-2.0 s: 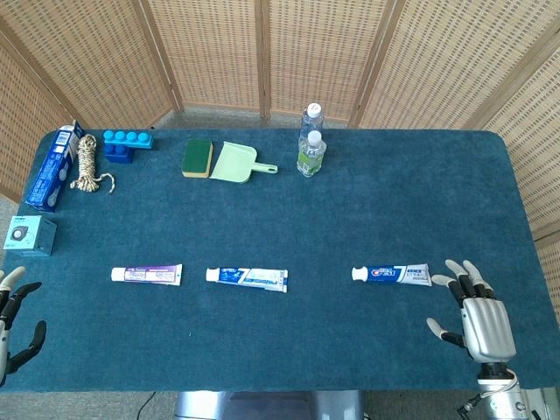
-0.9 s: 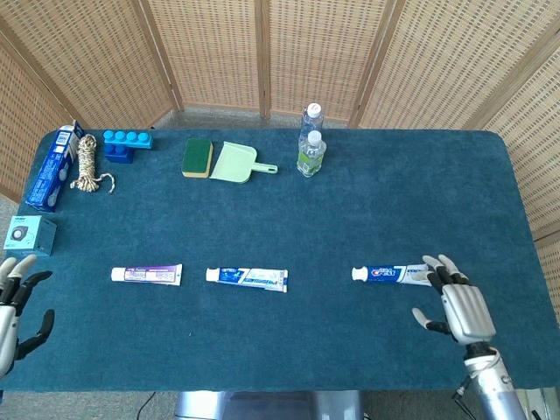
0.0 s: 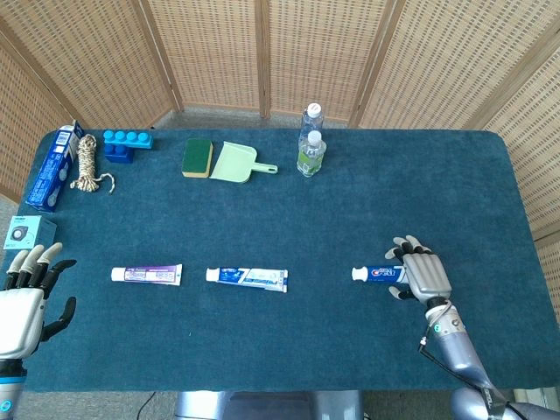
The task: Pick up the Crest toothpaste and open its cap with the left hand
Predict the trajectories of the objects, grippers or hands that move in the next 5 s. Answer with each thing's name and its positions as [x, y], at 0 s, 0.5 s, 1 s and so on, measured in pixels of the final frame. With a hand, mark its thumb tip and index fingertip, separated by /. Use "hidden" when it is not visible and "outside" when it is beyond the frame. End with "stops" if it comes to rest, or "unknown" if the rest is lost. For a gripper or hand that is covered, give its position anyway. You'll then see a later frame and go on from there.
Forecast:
blue Crest toothpaste tube: [393, 274] [393, 274] [390, 274] [384, 275] [380, 275] [374, 278] [364, 291] [352, 296] [339, 299] [324, 301] [312, 304]
left robot hand: [73, 297]/[75, 262] [66, 299]/[67, 262] [60, 302]/[61, 265] [54, 304]/[55, 267] [55, 305]/[56, 268] [76, 299]/[79, 262] [118, 286]/[128, 251] [162, 282]/[177, 250] [189, 286]/[205, 254] [217, 289]/[235, 260] [240, 290]/[258, 263]
right robot hand: [390, 289]/[387, 256] [402, 288]/[398, 262] [399, 285]/[398, 264] [392, 284]/[393, 268] [386, 283]/[390, 270] [379, 286]/[385, 274] [377, 303]/[376, 285] [366, 309]/[364, 290] [351, 311]/[349, 293] [339, 314]/[335, 296] [326, 316]/[324, 299]

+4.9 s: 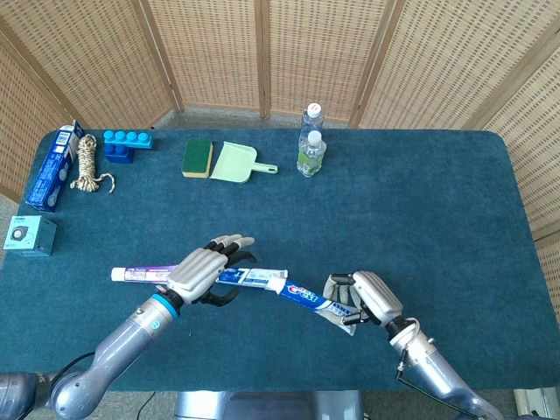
blue Crest toothpaste tube: [314, 304] [304, 306] [300, 306] [302, 306] [305, 305] [305, 305] [306, 305] [308, 303] [311, 300] [312, 297] [318, 292]
left robot hand: [237, 290]/[255, 262] [254, 293]/[270, 267] [259, 295]/[274, 274] [259, 294]/[271, 278] [258, 293]/[269, 278] [259, 293]/[269, 279] [261, 293]/[269, 279] [259, 294]/[266, 279] [255, 291]/[260, 279] [260, 294]/[263, 283] [244, 283]/[261, 256]
right robot hand: [328, 316]/[326, 298] [319, 318]/[316, 300] [315, 318]/[313, 300] [316, 318]/[314, 299] [319, 317]/[316, 299] [320, 317]/[317, 299] [321, 316]/[319, 299] [321, 312]/[320, 297] [323, 308]/[325, 295] [321, 305]/[324, 293] [327, 301]/[331, 289]

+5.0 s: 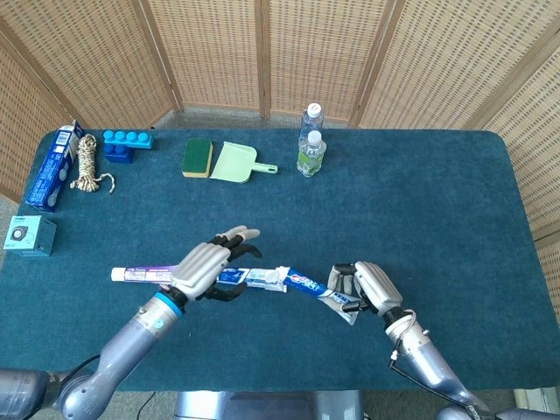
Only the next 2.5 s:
blue Crest toothpaste tube: [318, 292] [348, 274] [370, 266] [378, 270] stops
left robot hand: [244, 283]/[261, 256] [172, 287]/[185, 255] [92, 299]/[98, 264] [49, 311]/[48, 274] [38, 314]/[36, 278] [31, 325]/[29, 289]
right robot hand: [327, 301]/[331, 289] [355, 284]/[360, 271] [376, 274]/[381, 262] [386, 267]/[391, 235] [397, 271]/[404, 226] [424, 299]/[426, 255]

